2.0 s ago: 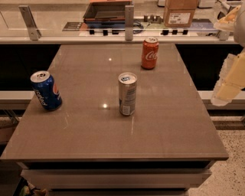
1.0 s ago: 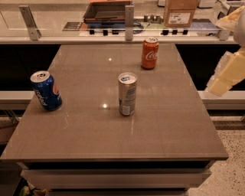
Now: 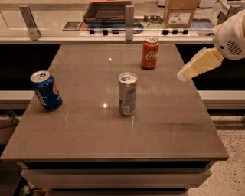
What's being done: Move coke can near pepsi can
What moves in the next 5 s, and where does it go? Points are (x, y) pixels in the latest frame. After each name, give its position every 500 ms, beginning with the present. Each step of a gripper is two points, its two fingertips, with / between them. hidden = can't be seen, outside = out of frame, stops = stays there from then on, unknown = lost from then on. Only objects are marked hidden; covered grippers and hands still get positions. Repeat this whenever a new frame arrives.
robot gripper: (180, 77)/(185, 68) (178, 72)/(183, 63) (176, 69)/(181, 60) (171, 65)/(177, 57) (163, 61)/(169, 53) (158, 60)/(164, 52) (151, 59)/(158, 51) (146, 57)/(153, 50) (142, 58)/(149, 50) (140, 57)/(146, 50) (140, 52)/(143, 47)

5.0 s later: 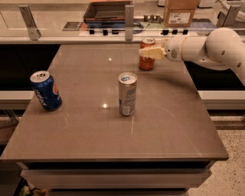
red coke can: (147, 54) (146, 54) (145, 54) (143, 53) (140, 47) (134, 43) (123, 39) (112, 40) (104, 44) (96, 49) (91, 54)
robot gripper: (140, 52)/(143, 47) (140, 52)/(142, 46) (139, 52)/(141, 47) (137, 51)/(140, 45) (133, 46)/(136, 40) (126, 41)/(129, 35) (115, 39)/(118, 33) (103, 40)/(107, 34) (94, 44)/(98, 37) (85, 49)/(91, 42) (79, 54)/(85, 47)

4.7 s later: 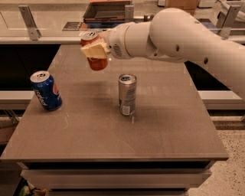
red coke can: (94, 51) (89, 56) (86, 60) (84, 64) (82, 67) (80, 68) (79, 69) stops
robot gripper: (82, 51)/(88, 44) (77, 56)/(83, 49) (74, 60)/(81, 53) (72, 64)/(79, 57) (70, 66)/(77, 59) (68, 67)/(76, 60) (66, 69)/(74, 62) stops

